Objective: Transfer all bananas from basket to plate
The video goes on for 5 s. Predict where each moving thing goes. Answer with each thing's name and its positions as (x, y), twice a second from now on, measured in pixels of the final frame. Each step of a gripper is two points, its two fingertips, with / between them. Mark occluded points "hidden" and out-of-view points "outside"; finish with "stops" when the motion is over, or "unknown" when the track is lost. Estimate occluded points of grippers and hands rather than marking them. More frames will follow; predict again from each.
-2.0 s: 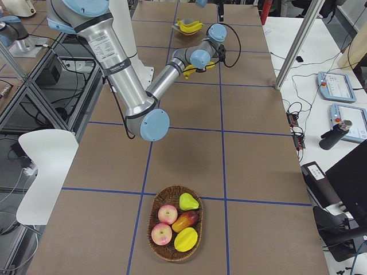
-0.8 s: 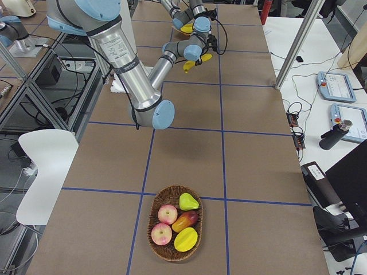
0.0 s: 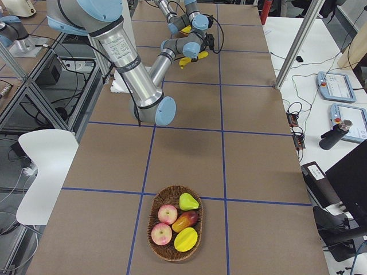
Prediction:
robot's left gripper: (203, 52)/(205, 46) (199, 55)/(202, 49) (195, 56)/(198, 52) (194, 57)/(196, 53) (195, 58)/(196, 54) (195, 58)/(196, 55) (195, 59)/(196, 56) (192, 59)/(193, 57) (192, 59)/(193, 57) (195, 56)/(196, 54) (200, 55)/(201, 54)
robot's right gripper: (191, 54)/(192, 61) (189, 53)/(190, 59) (188, 53)/(189, 59) (188, 52)/(189, 59) (187, 53)/(188, 59) (187, 53)/(188, 59) (187, 53)/(188, 60) (186, 52)/(187, 61) (186, 48)/(187, 61) stops

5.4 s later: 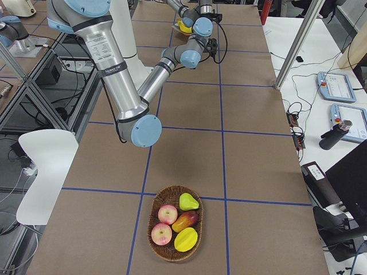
yellow banana: hidden hidden (199, 12) (196, 12) (192, 11) (190, 12) (189, 13) (187, 16) (184, 18) stops
robot's left gripper: (205, 47)/(206, 45) (207, 30)/(208, 29) (205, 17)/(207, 16) (199, 14)/(200, 12) (196, 14)/(197, 12) (193, 14)/(194, 13) (193, 15)/(194, 14) (191, 19)/(192, 18) (188, 22)/(189, 21) stops
robot's right gripper: (191, 51)/(191, 66) (194, 58)/(194, 73) (196, 61)/(195, 76) (197, 63)/(195, 77) (197, 65)/(196, 79) (197, 65)/(196, 80) (197, 67)/(196, 81) stops

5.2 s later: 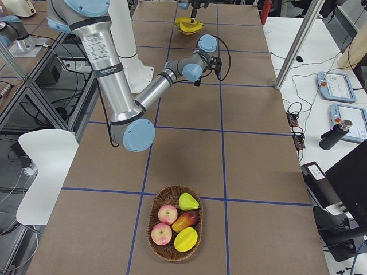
robot's left gripper: (190, 24)/(190, 24) (190, 24)/(190, 24) (190, 23)/(191, 23) (191, 22)/(192, 21) (196, 18)/(197, 16) (208, 5)/(210, 2) outside outside/(225, 2) outside/(219, 4) outside outside
robot's right gripper: (197, 70)/(196, 84) (197, 70)/(196, 84) (197, 70)/(195, 84) (196, 71)/(195, 84) (196, 71)/(195, 84) (202, 73)/(201, 87) (212, 93)/(211, 106) (217, 120)/(219, 133) (217, 142)/(220, 157) (213, 164)/(215, 183) (207, 177)/(207, 197)

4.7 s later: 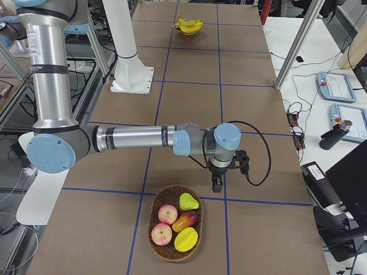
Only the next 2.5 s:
robot's right gripper: (212, 169)/(214, 188) (205, 179)/(205, 199) (206, 176)/(205, 196) stops

